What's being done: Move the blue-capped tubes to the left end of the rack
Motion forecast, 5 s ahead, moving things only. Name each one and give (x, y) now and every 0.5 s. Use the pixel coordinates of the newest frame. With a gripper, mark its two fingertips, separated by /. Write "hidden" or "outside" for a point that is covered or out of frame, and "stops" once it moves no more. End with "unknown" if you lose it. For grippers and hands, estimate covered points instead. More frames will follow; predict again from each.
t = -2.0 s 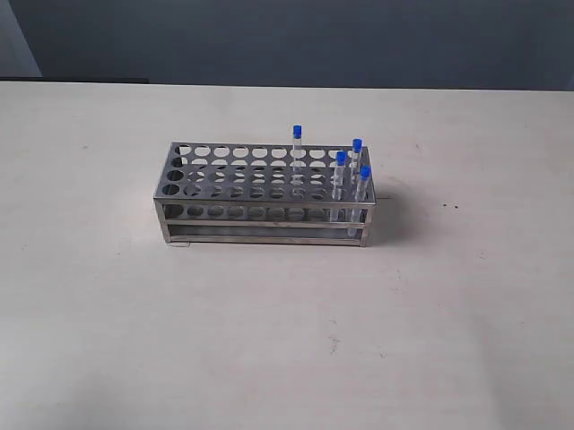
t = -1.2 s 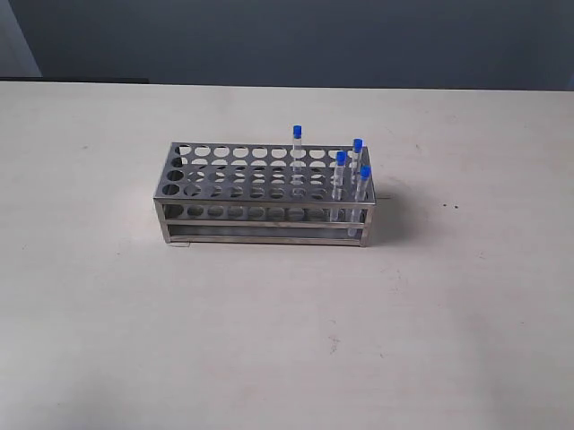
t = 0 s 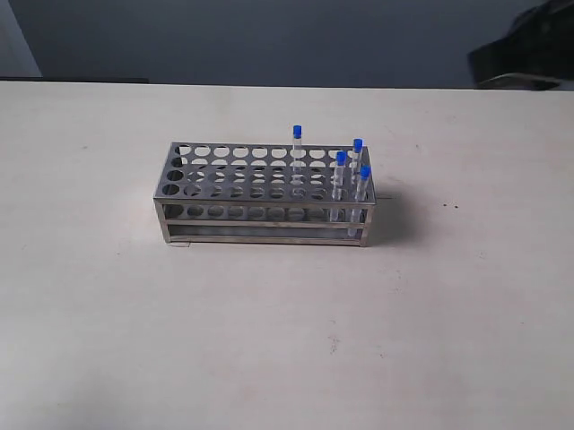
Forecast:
blue-capped test tube: (359, 202) (359, 202) (359, 202) (359, 202) (358, 193) (309, 100) (171, 116) (179, 127) (180, 126) (181, 125) (182, 132)
robot's right gripper: (470, 66)/(470, 66) (321, 152)/(350, 136) (331, 175)/(358, 160) (341, 173)/(369, 157) (344, 182)/(354, 177) (304, 75)/(316, 70) (158, 85)/(168, 79) (161, 106)/(170, 100) (156, 107)/(166, 101) (160, 101)/(169, 94) (164, 110)/(174, 104)

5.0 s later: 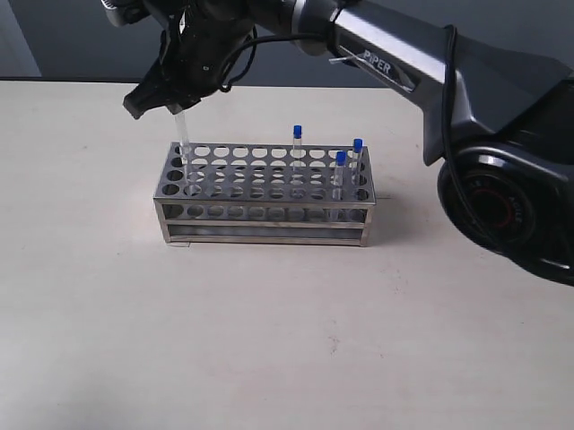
blue-capped test tube: (182, 132) (184, 158) (185, 162) stops
blue-capped test tube: (297, 161) (297, 161) (297, 161) (297, 161) (297, 161) (297, 161) (297, 161) (296, 161) (296, 158) (286, 128) (236, 115)
robot's right gripper: (164, 110)/(174, 104) (168, 138)/(178, 132) (160, 150)/(185, 136) (183, 96)/(210, 80) (274, 119)/(298, 106) (275, 136)/(295, 127) (281, 133)/(289, 130) (277, 138)/(293, 131) (283, 146)/(293, 141) (273, 98)/(284, 94) (191, 87)/(202, 82)

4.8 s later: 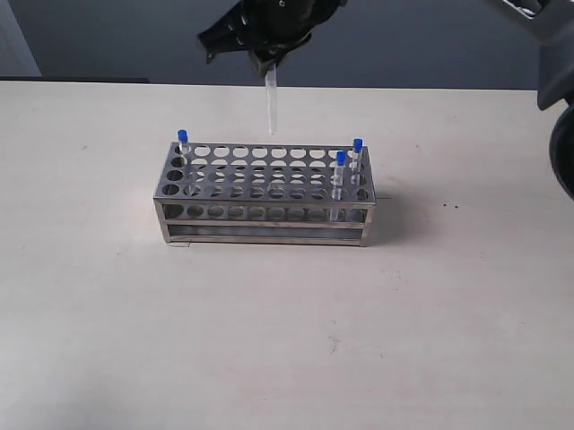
blue-capped test tube: (271, 97) (185, 142) (183, 155) (182, 166) (184, 171) stops
blue-capped test tube: (337, 186) (337, 186) (337, 186) (337, 186) (337, 186) (337, 186) (337, 186) (338, 186) (339, 173) (301, 111) (227, 119)
robot's right gripper: (248, 78)/(259, 73) (159, 121)/(169, 115) (151, 113)/(161, 107) (160, 150)/(169, 144) (150, 164)/(177, 148) (268, 98)/(295, 81) (321, 163)/(347, 149) (320, 169)/(347, 155) (324, 175)/(335, 170) (307, 96)/(320, 91) (171, 93)/(184, 87)

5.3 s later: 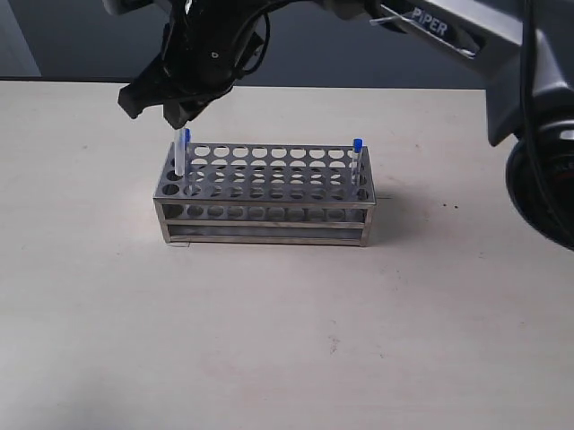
blue-capped test tube: (179, 143) (180, 160) (180, 177) (180, 184) stops
blue-capped test tube: (353, 173) (353, 173) (353, 173) (353, 173) (353, 173) (353, 173) (353, 170) (352, 153) (300, 102) (178, 145) (173, 168)
robot's right gripper: (163, 122)/(175, 116) (161, 137)/(173, 131) (163, 169)/(174, 164) (142, 180)/(180, 164) (257, 98)/(293, 73) (327, 160)/(361, 139) (343, 157)/(352, 152) (341, 138)/(350, 134) (290, 78)/(299, 74) (158, 125)/(168, 120) (163, 150)/(171, 145)

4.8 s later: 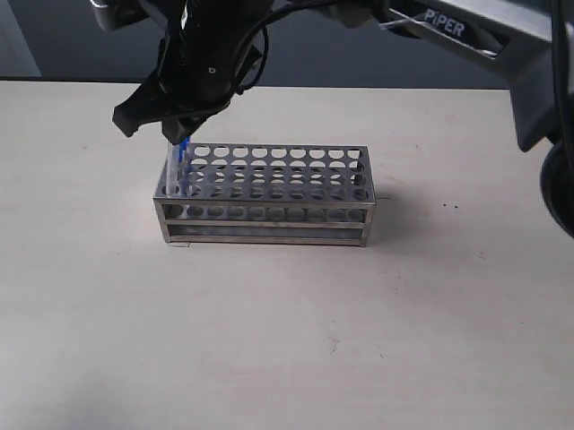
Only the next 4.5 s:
blue-capped test tube: (173, 161) (173, 177) (175, 187) (176, 197) stops
robot's right gripper: (161, 141)/(170, 136) (162, 157)/(170, 152) (154, 171)/(171, 162) (151, 152)/(183, 136) outside outside outside outside stops

